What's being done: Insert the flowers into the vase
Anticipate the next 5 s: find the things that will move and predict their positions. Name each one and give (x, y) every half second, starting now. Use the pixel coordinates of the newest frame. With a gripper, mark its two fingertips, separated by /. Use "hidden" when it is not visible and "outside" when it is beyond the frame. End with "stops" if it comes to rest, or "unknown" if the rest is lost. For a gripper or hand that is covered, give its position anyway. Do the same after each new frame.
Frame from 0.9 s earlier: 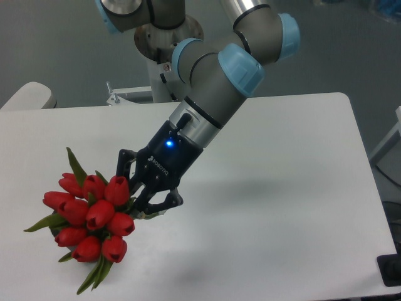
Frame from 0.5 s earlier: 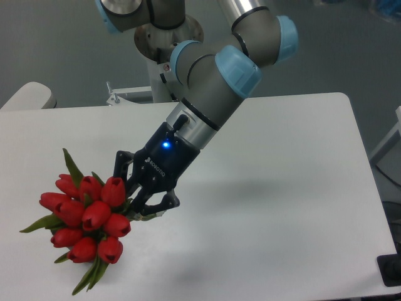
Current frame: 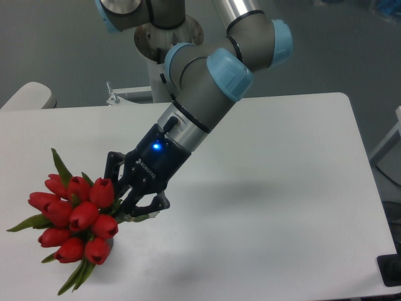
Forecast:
red tulip bouquet: (77, 219) (60, 209) (43, 199) (27, 186) (14, 173) (10, 171) (11, 177) (21, 185) (37, 197) (49, 205) (49, 210)
gripper: (107, 224)/(99, 215) (95, 224)/(86, 215) (69, 221)/(62, 211) (47, 205)/(42, 193) (22, 197)/(18, 185) (16, 192)/(12, 180) (16, 198)/(13, 186) (31, 203)/(28, 192) (50, 215)/(47, 204) (64, 221)/(61, 209) (74, 229)/(65, 201)

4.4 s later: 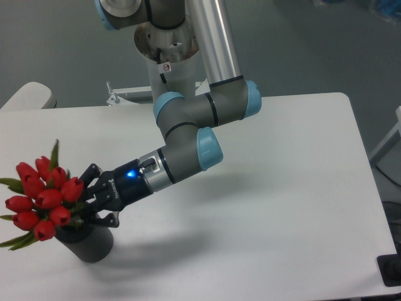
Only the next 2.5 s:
red tulip bouquet: (49, 204) (49, 210) (50, 215) (50, 220) stops
gripper: (64, 221)/(61, 209) (73, 228)/(65, 202) (80, 232)/(68, 193) (96, 231)/(82, 193) (139, 227)/(120, 193) (213, 222)/(186, 196)

